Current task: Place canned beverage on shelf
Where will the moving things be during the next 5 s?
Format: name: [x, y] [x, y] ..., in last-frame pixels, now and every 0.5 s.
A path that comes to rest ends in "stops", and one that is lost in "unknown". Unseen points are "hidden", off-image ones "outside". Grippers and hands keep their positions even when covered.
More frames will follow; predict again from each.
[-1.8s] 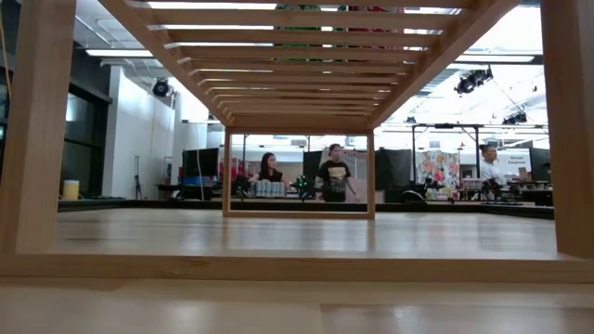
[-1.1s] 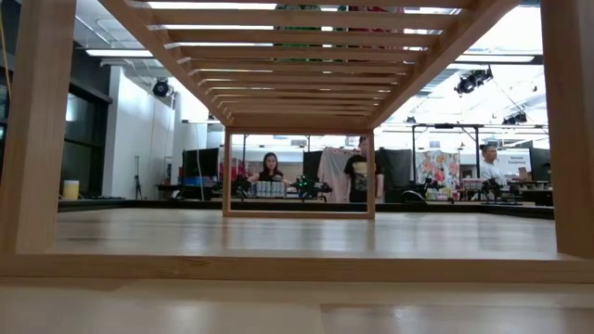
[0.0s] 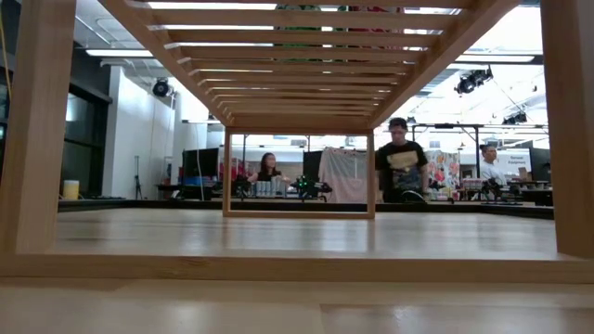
red beverage can: [379, 17] [379, 17] [375, 17] [369, 17] [367, 17] [363, 17] stops

